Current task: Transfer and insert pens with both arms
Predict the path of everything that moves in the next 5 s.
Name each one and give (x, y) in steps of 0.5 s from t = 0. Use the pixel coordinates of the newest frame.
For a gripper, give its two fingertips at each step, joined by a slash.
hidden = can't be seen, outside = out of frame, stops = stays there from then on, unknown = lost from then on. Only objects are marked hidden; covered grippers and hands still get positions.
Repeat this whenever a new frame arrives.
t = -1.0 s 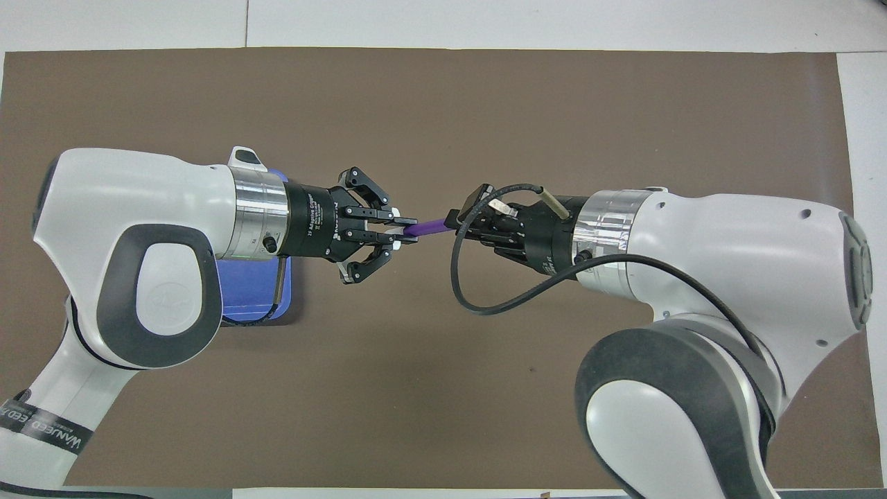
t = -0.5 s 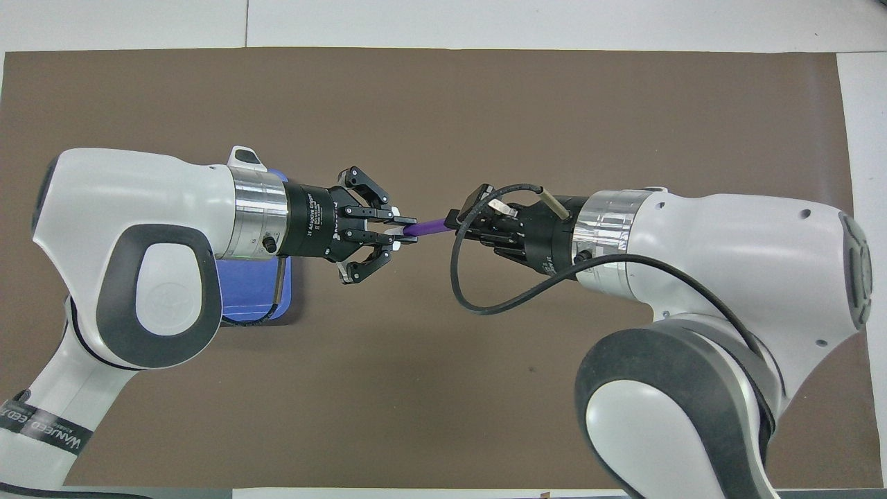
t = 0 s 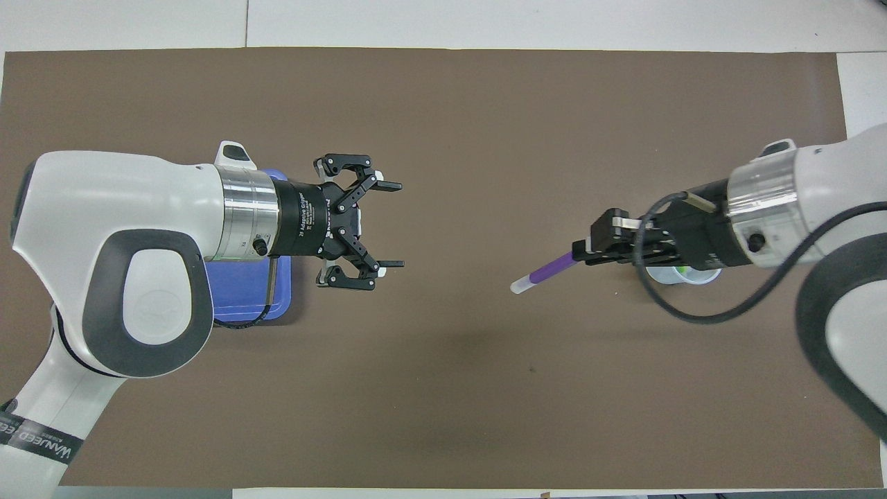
purple pen: (549, 270) (656, 274) (730, 270) (720, 265) (712, 249) (698, 249) (692, 251) (693, 266) stops
robot's left gripper: (398, 191)/(400, 261) (397, 189)/(399, 259) (388, 182)/(391, 252) (370, 183)/(362, 250) (302, 217)/(260, 263) (201, 221)/(135, 237) (150, 250)/(78, 241) (164, 243)/(95, 232) (152, 239)/(81, 234) (147, 238)/(74, 233) (140, 234)/(67, 231)
robot's right gripper: (580, 255)/(571, 252) (712, 263)/(704, 261) (771, 256)/(761, 258) (758, 249)/(750, 252) (748, 234)/(739, 236) (729, 233)/(722, 235) (730, 241)/(712, 244) (786, 218)/(742, 227) outside/(832, 250) outside/(857, 270) outside/(813, 248)

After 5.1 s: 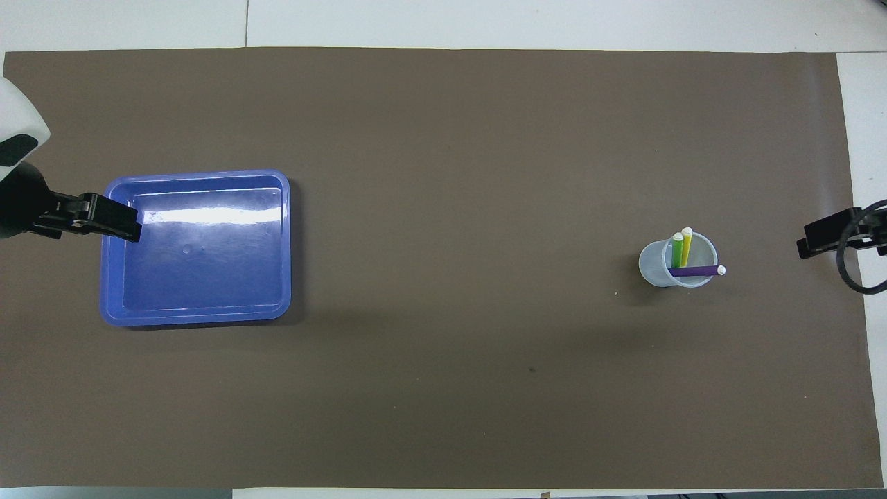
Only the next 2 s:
robot's right gripper: outside/(812, 247) (865, 244)/(791, 247) (883, 242)/(806, 244) stops

